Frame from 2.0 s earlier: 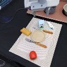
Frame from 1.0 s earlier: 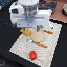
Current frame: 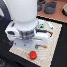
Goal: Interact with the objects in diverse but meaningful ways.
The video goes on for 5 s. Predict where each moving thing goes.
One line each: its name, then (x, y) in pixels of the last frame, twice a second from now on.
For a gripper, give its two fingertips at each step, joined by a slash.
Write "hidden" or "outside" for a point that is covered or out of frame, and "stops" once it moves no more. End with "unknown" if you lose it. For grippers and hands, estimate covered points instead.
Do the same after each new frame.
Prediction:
red toy tomato: (33, 55) (33, 55) (33, 55) (33, 55) (34, 55) (37, 55) (43, 50) (50, 40) (51, 35) (48, 36) (47, 36)
gripper: (23, 44)/(35, 46) (23, 50)/(36, 50) (25, 53)/(38, 54) (29, 52)/(40, 53) (30, 53)/(41, 53) (33, 53)/(39, 53) (39, 49)/(45, 49) (45, 38)/(52, 37) (47, 33)/(53, 32) (44, 34)/(49, 33) (43, 34)/(48, 34)

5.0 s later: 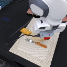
red toy tomato: (47, 36) (46, 36) (44, 36) (42, 36) (39, 36) (39, 37) (38, 37) (36, 37) (37, 37) stops
gripper: (43, 34)/(48, 34) (41, 34)/(47, 33) (40, 34)/(46, 33) (37, 35)/(42, 34) (36, 34)/(42, 34) (39, 29)/(49, 28) (41, 17)/(53, 16) (42, 5)/(56, 3) (38, 13)/(47, 8) (35, 22)/(39, 15) (30, 26)/(33, 19)

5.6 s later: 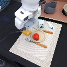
red toy tomato: (36, 37) (36, 37) (36, 37) (36, 37) (37, 37) (39, 37) (40, 37) (39, 37) (38, 37) stops
yellow toy bread loaf: (26, 32) (26, 32) (26, 32) (26, 32) (26, 32) (27, 31) (27, 29) (26, 34) (26, 40) (29, 44) (32, 47)
gripper: (24, 28)/(32, 22) (22, 29)/(30, 25) (22, 30)/(29, 26) (21, 32)/(28, 28) (22, 31)/(26, 29) (23, 30)/(28, 28) (22, 26)/(28, 24) (21, 27)/(28, 24) (20, 37)/(27, 34) (21, 46)/(28, 43) (28, 44)/(34, 41)

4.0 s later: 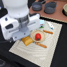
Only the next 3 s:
yellow toy bread loaf: (26, 40) (29, 44) (32, 47) (35, 47) (30, 53) (29, 54) (29, 53)
gripper: (20, 37)/(27, 34) (21, 46)/(28, 43) (28, 44)/(34, 41) (31, 45)/(36, 42) (26, 50)/(32, 47) (24, 51)/(30, 48) (24, 51)/(33, 47)

